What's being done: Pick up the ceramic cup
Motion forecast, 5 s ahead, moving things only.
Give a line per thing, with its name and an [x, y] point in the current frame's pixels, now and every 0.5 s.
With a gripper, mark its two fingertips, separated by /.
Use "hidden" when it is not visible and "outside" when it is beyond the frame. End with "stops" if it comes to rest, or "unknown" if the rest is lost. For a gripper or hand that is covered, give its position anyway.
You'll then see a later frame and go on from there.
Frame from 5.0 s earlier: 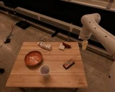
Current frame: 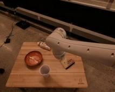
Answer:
robot's right gripper: [64, 67]/[54, 57] [61, 69]/[51, 59] [58, 70]/[48, 61] [57, 70]/[47, 62] [56, 71]/[45, 63] [55, 71]/[44, 64] [55, 72]/[44, 65] [54, 72]/[44, 66] [53, 73]/[41, 66] [54, 75]/[42, 68] [58, 76]/[46, 69]

